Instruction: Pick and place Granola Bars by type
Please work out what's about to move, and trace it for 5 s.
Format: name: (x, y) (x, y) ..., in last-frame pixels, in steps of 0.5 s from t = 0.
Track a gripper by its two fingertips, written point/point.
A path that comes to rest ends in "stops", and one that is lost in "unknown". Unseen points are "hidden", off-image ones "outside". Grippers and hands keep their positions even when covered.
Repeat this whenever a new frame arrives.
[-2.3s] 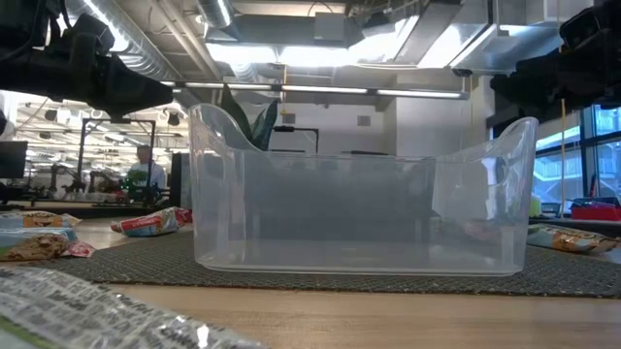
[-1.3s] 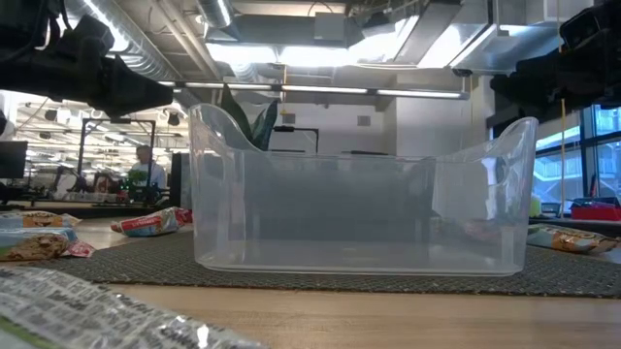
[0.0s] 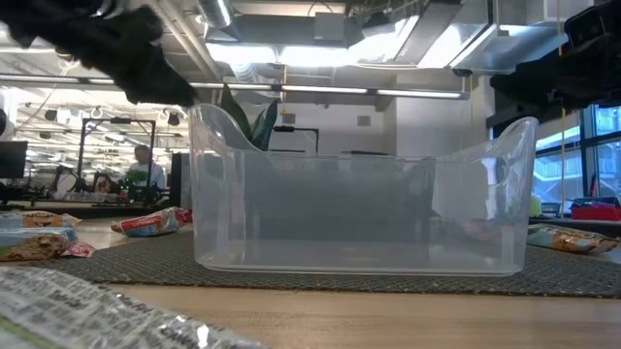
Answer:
robot's left gripper: (194, 107)/(197, 100) (182, 159)/(196, 153) (174, 185)/(190, 180) (184, 183)/(206, 172) (177, 184)/(202, 170) (164, 191)/(193, 178) (153, 219)/(185, 211) (146, 233)/(177, 228) (145, 233)/(169, 230) (153, 232)/(165, 230) (164, 220)/(174, 218)

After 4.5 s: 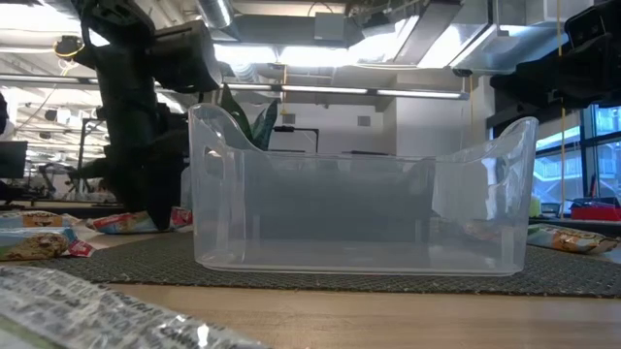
red and blue granola bar: (141, 221) (146, 212) (199, 167) (252, 121) hidden hidden hidden hidden hidden hidden hidden
robot's left gripper: (153, 232)/(165, 230) (164, 220)/(174, 218) (210, 160)/(217, 153) (285, 79)/(288, 71) (323, 128)/(327, 125) (331, 184)/(334, 183) (333, 185)/(337, 184) (337, 182)/(342, 180) (339, 151)/(343, 149) (336, 85)/(339, 79) (322, 46)/(321, 36)
robot's right gripper: (517, 70)/(491, 82) (517, 70)/(491, 82) (517, 70)/(491, 82) (517, 70)/(491, 82) (517, 57)/(491, 71) (516, 61)/(491, 72) (499, 63)/(484, 77) (480, 78)/(477, 98) (503, 118)/(514, 138) (494, 154)/(508, 169) (517, 222)/(542, 220)

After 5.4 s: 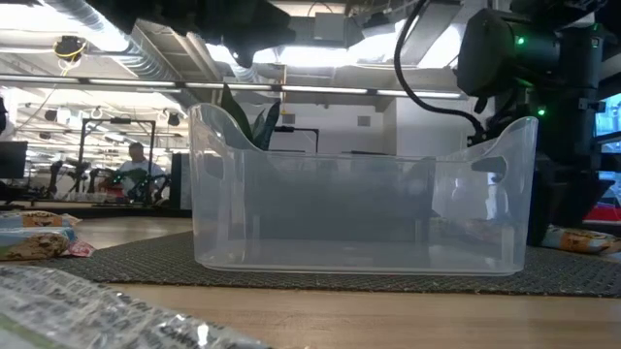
orange and blue granola bar: (569, 239) (569, 239) (574, 239) (567, 203) (475, 106) (382, 93) (346, 133) (338, 149) hidden hidden hidden
robot's left gripper: (296, 36)/(289, 22) (270, 74)/(262, 59) (270, 73)/(261, 58) (265, 81)/(256, 66) (208, 124)/(199, 105) (127, 166)/(125, 148) (125, 168)/(122, 151) (125, 169)/(123, 151) (126, 168)/(124, 151) (129, 167)/(128, 148) (112, 159)/(85, 128)
robot's right gripper: (529, 249)/(559, 245) (525, 250)/(548, 243) (534, 253)/(548, 248) (539, 232)/(542, 230) (412, 88)/(412, 96) (341, 66)/(341, 70) (330, 144)/(331, 143) (330, 151)/(331, 150) (329, 173)/(328, 171) (338, 148)/(339, 146) (392, 128)/(393, 132)

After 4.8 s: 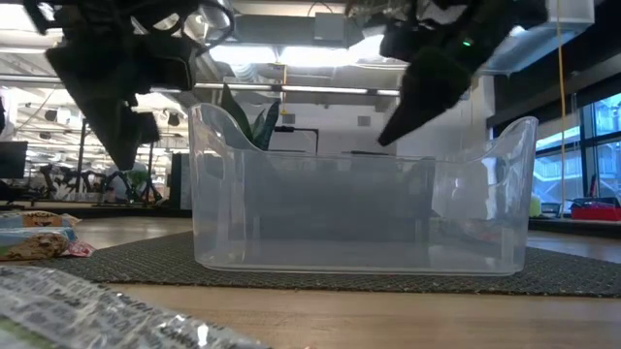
purple and green granola bar: hidden hidden hidden hidden hidden hidden hidden hidden hidden (130, 68) (248, 44)
robot's left gripper: (128, 168)/(110, 141) (45, 151)/outside outside outside outside outside outside outside outside (201, 14)/outside (285, 38)/(281, 23)
robot's right gripper: (382, 141)/(383, 142) (392, 117)/(394, 123) (389, 113)/(391, 120) (389, 113)/(391, 120) (389, 114)/(391, 120) (390, 116)/(392, 122) (390, 116)/(393, 123) (390, 116)/(393, 123) (390, 116)/(393, 122) (392, 115)/(393, 122) (393, 104)/(391, 114)

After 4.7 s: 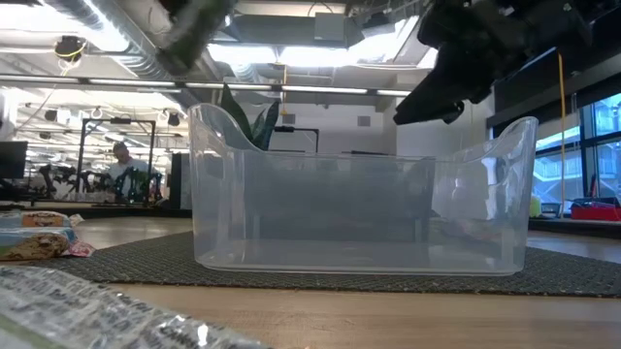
purple and green granola bar: (202, 19) (279, 60) (314, 111) (318, 134) (368, 156) (383, 193) (376, 232) (376, 232) (382, 232) (391, 232) (391, 232)
red granola bar: (468, 230) (468, 230) (468, 230) (468, 230) (468, 230) (468, 230) (468, 230) (468, 230) (468, 230) (461, 205) (421, 116)
clear plastic bin: (361, 204) (361, 204) (361, 204) (361, 204) (361, 204) (361, 204) (362, 204) (362, 204) (369, 204) (378, 205) (378, 205)
robot's left gripper: outside (311, 52)/(308, 38) (344, 106)/(342, 95) (350, 128)/(349, 119) (354, 122)/(352, 111) (337, 56)/(329, 34) (270, 10)/outside (251, 20)/outside (251, 21)/outside (231, 92)/(226, 77) (189, 175)/(194, 172)
robot's right gripper: (398, 111)/(396, 120) (391, 103)/(392, 113) (437, 139)/(445, 146) (440, 141)/(447, 149) (447, 141)/(454, 150) (444, 139)/(455, 151) (444, 171)/(473, 181) (445, 228)/(479, 228) (451, 239)/(472, 237) (466, 217)/(478, 216) (403, 130)/(413, 129)

